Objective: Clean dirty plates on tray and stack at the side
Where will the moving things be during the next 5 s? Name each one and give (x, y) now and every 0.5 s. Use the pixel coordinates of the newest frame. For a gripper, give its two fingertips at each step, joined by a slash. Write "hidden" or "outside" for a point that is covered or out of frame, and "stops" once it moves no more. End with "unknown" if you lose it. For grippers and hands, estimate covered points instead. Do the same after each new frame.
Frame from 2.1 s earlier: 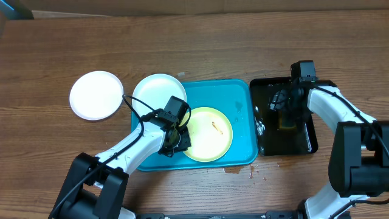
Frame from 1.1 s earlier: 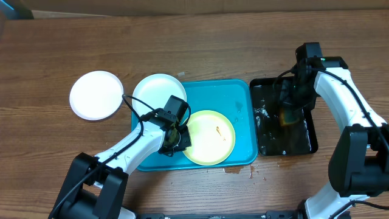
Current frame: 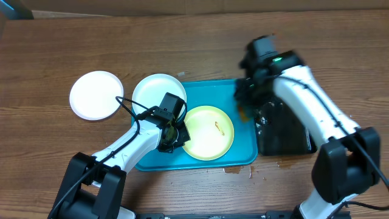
yellow plate: (207, 133) (207, 133) (207, 133) (207, 133) (207, 134) (207, 134) (207, 133) (207, 133) (207, 133) (207, 130) (208, 124)
green and yellow sponge: (246, 109) (224, 125) (225, 126) (224, 123) (220, 118) (217, 113) (252, 101) (287, 102) (290, 105) stops
robot's right gripper: (239, 102)/(239, 102) (220, 115)/(222, 114) (218, 121)/(228, 118) (224, 124)/(224, 124) (216, 132)/(216, 132) (204, 124)/(204, 124) (254, 97)/(254, 97) (288, 100)/(295, 103) (288, 89)/(307, 97) (307, 79)/(333, 94) (307, 79)/(332, 94)

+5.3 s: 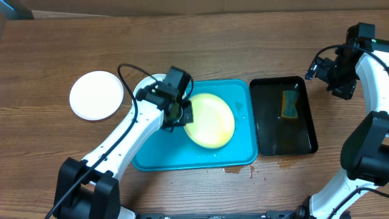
yellow plate: (208, 120) (210, 113) (215, 115) (220, 122) (223, 130) (222, 133) (223, 116) (236, 99) (263, 98) (277, 96) (282, 94)
robot's left gripper: (182, 118)/(182, 118) (183, 111)/(183, 111) (187, 110)/(187, 110) (195, 126)/(195, 126) (192, 132)/(200, 132) (198, 134)/(198, 134) (190, 117)/(190, 117) (207, 91)/(208, 91) (239, 90)/(239, 90) (262, 89)/(262, 89) (268, 88)/(268, 88)

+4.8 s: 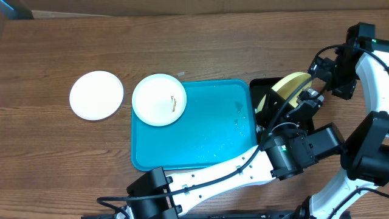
yellow plate: (284, 95) (278, 95) (271, 110) (191, 75) (109, 78) (87, 88) (95, 93) stops
white plate: (159, 100) (159, 100) (159, 100) (159, 100) (159, 100) (159, 100) (159, 100) (159, 100) (159, 100) (159, 100) (173, 101)
robot's left gripper: (269, 90)/(269, 90) (267, 87)/(267, 87) (251, 90)/(251, 91) (164, 70)/(164, 70) (65, 93)/(65, 93) (69, 107)/(70, 107) (68, 113)/(78, 99) (113, 112)/(126, 101) (126, 111)/(143, 104) (130, 105)/(145, 100) (148, 109)/(150, 108)

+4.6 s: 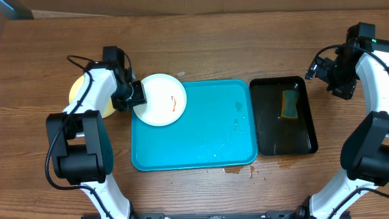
white plate: (159, 100) (176, 101) (190, 111) stops
green and yellow sponge: (290, 104) (290, 104) (290, 104) (290, 104) (290, 104) (290, 105) (289, 108) (288, 111) (286, 110) (285, 110) (282, 114)
robot's left gripper: (135, 106)/(146, 102) (152, 112)/(155, 111) (164, 125)/(169, 124) (164, 113)/(170, 113) stops
robot's right gripper: (307, 79)/(332, 94) (307, 79)/(332, 94) (307, 79)/(332, 94) (307, 79)/(332, 94) (307, 73)/(332, 88) (288, 94)/(305, 101) (281, 108)/(298, 113) (287, 114)/(289, 114) (282, 104)/(292, 107) (280, 97)/(292, 102) (278, 112)/(288, 116)

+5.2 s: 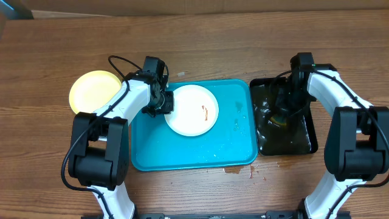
green and yellow sponge: (280, 116) (271, 117) (272, 118) (275, 119) (284, 109) (287, 110) hidden (209, 112) (209, 112) (210, 114) (214, 114)
robot's left gripper: (163, 110)/(169, 110) (166, 106)/(166, 106) (160, 118)/(171, 117) (167, 114)/(167, 114) stops
robot's right gripper: (280, 113)/(283, 114) (273, 115)/(273, 115) (275, 116)/(275, 116) (278, 114)/(278, 114) (289, 105)/(290, 105) (292, 106)/(292, 106) (241, 89)/(241, 89) (213, 101)/(213, 101) (213, 104)/(214, 103) (215, 107)/(215, 107) (213, 115)/(213, 115)

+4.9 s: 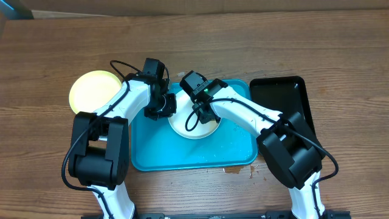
green and yellow sponge: (210, 116) (230, 108) (250, 100) (272, 92) (283, 103) (282, 104) (283, 103) stops
robot's right gripper: (214, 113)/(214, 113) (205, 120)/(205, 120) (209, 102)/(209, 102) (274, 93)/(274, 93) (281, 102)/(287, 104) (271, 99)/(298, 104) (270, 84)/(296, 89) (270, 77)/(296, 81) (270, 74)/(296, 79) (266, 86)/(291, 92) (310, 54)/(336, 69)

